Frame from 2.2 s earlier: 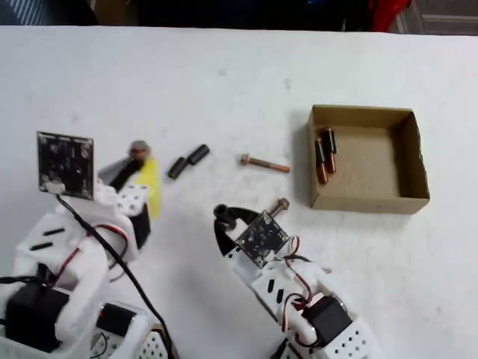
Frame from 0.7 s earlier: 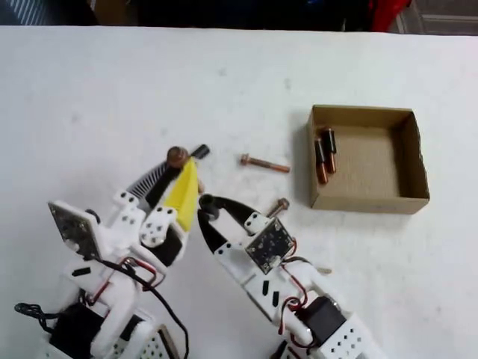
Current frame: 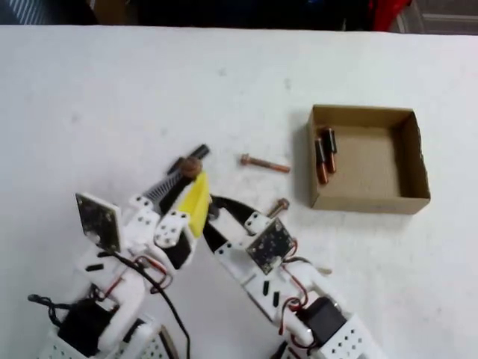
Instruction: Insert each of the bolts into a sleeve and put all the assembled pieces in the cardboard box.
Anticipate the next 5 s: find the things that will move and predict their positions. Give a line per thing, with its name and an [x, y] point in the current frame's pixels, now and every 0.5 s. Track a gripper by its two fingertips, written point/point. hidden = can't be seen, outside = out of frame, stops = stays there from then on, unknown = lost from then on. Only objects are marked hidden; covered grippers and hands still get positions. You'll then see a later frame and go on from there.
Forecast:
copper bolt: [200, 183] [204, 203] [211, 210] [211, 210] [215, 210] [223, 209] [249, 202] [271, 190] [325, 152] [349, 150] [348, 155]
black sleeve: [209, 207] [209, 210] [210, 210] [209, 210] [214, 208] [221, 207] [248, 200] [271, 187] [323, 146] [348, 141] hidden
left gripper: [188, 174]/[204, 171] [191, 194]/[206, 192] [200, 197]/[220, 200] [200, 196]/[243, 212] [178, 180]/[210, 192] [148, 164]/[161, 168] [109, 194]/[113, 194] [115, 210]/[121, 210] [125, 227]/[130, 227] [127, 232]/[132, 232] [127, 232]/[132, 232]
right gripper: [200, 211]/[214, 199] [201, 213]/[217, 202] [201, 213]/[217, 201] [201, 213]/[216, 202] [205, 210]/[220, 199] [212, 206]/[227, 196] [238, 199]/[255, 192] [261, 188]/[279, 182] [316, 147]/[332, 144] [341, 142]/[356, 141] [341, 147]/[355, 145]

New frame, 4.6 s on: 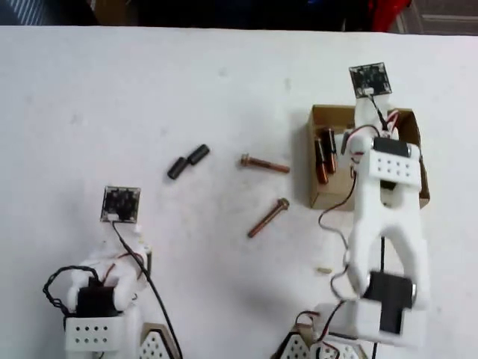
left gripper: [127, 232]/[132, 232] [127, 232]/[132, 232] [127, 232]/[132, 232] [124, 232]/[129, 232] [121, 233]/[126, 233] stops
right gripper: [344, 144]/[359, 142] [340, 147]/[354, 146] [335, 147]/[354, 145] [287, 152]/[306, 148] [240, 157]/[258, 151] [199, 160]/[217, 154] [184, 159]/[202, 160] [174, 160]/[191, 168] [171, 162]/[188, 172] [172, 163]/[185, 172] [179, 166]/[192, 169]

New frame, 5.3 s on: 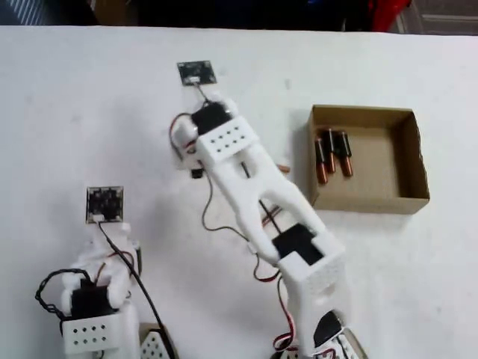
black sleeve: [197, 169] [220, 204] [222, 206] [225, 199] [227, 194] hidden [296, 182] [295, 192] [294, 202] [316, 197] [344, 204]
left gripper: [117, 233]/[122, 233] [117, 233]/[122, 233] [117, 233]/[122, 233] [117, 233]/[122, 233] [117, 233]/[122, 233] [119, 234]/[125, 234] [123, 233]/[128, 234] [125, 227]/[130, 229] [127, 222]/[132, 224] [167, 208]/[172, 212] [224, 199]/[230, 206]
right gripper: [190, 168]/[204, 167] [214, 206]/[226, 198] [215, 207]/[227, 199] [218, 202]/[230, 193] [239, 188]/[252, 179] [277, 176]/[291, 168] [290, 185]/[304, 177] [288, 194]/[303, 187] [286, 203]/[301, 196] [303, 195]/[322, 189] [333, 200]/[351, 198]

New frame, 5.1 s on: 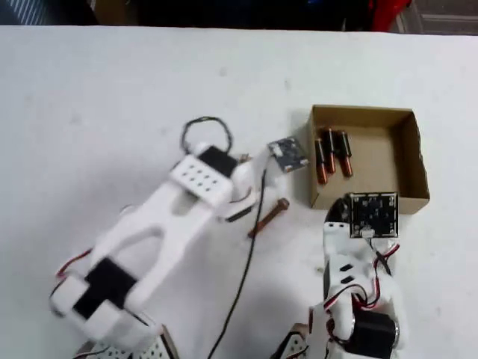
black sleeve: [349, 206] [349, 206] [349, 206] [349, 206] [338, 205] [312, 199] [275, 196] [257, 184] [243, 184] stops
copper bolt: [269, 218] [269, 218] [269, 218] [268, 216] hidden hidden hidden [215, 130] [219, 136] [226, 145] [232, 156]
left gripper: [236, 197]/[242, 205] [252, 200]/[262, 215] [264, 202]/[278, 224] [268, 204]/[277, 218] [262, 197]/[269, 206] [235, 165]/[243, 173] [219, 139]/[229, 146] [211, 123]/[225, 125] [210, 123]/[225, 122] [217, 132]/[232, 132] [224, 142]/[239, 143]
right gripper: [338, 202]/[356, 200] [338, 203]/[356, 201] [338, 204]/[356, 202] [338, 205]/[356, 202] [328, 204]/[346, 201] [301, 197]/[319, 192] [264, 195]/[282, 188] [247, 184]/[264, 177] [233, 183]/[250, 175] stops

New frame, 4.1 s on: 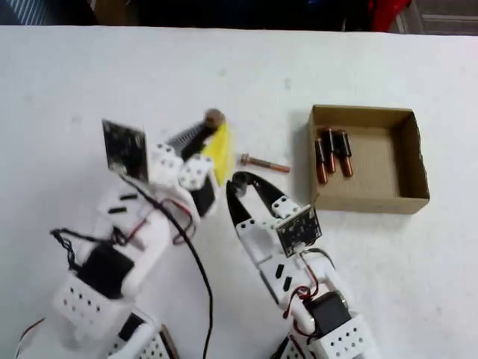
black sleeve: [240, 184] [240, 184] [240, 184] [240, 184] [239, 185] [239, 186] [249, 187] [274, 187] [301, 178] [329, 139] hidden
copper bolt: [220, 137] [227, 147] [234, 158] [239, 168] [238, 178] [239, 187] [250, 191] [274, 191] [301, 181] [330, 144] hidden
left gripper: [211, 123]/[226, 123] [218, 134]/[233, 134] [226, 144]/[241, 146] [231, 154]/[249, 158] [230, 161]/[259, 172] [224, 159]/[265, 180] [199, 153]/[240, 177] [156, 165]/[177, 176] [121, 177]/[125, 178] [118, 194]/[123, 194] [124, 212]/[130, 213]
right gripper: [230, 184]/[247, 176] [230, 184]/[247, 176] [230, 185]/[248, 176] [230, 185]/[248, 177] [230, 186]/[247, 178] [230, 187]/[248, 179] [240, 186]/[258, 179] [264, 185]/[283, 179] [290, 175]/[310, 171] [326, 139]/[344, 136] [353, 138]/[369, 138]

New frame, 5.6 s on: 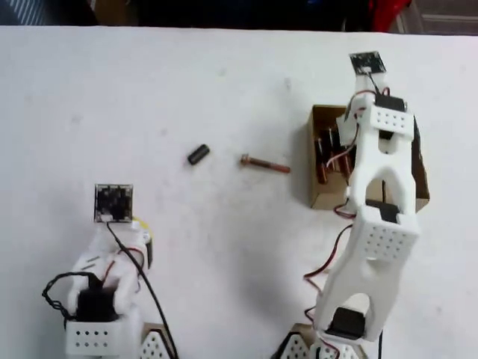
black sleeve: [198, 155] [198, 155] [198, 155] [198, 155] [198, 155] [198, 155] [197, 155] [208, 174] [211, 184] [213, 185] [215, 187]
left gripper: [126, 215]/[132, 215] [123, 215]/[129, 215] [120, 215]/[126, 215] [118, 214]/[124, 215] [114, 212]/[119, 213] [109, 210]/[115, 211] stops
right gripper: [359, 144]/[375, 146] [307, 142]/[323, 144] [254, 141]/[272, 141] [216, 140]/[234, 141] [204, 141]/[221, 151] [194, 146]/[207, 158] [194, 149]/[203, 160] [202, 171]/[213, 171] [204, 184]/[216, 177] [205, 186]/[217, 178] [207, 187]/[219, 179]

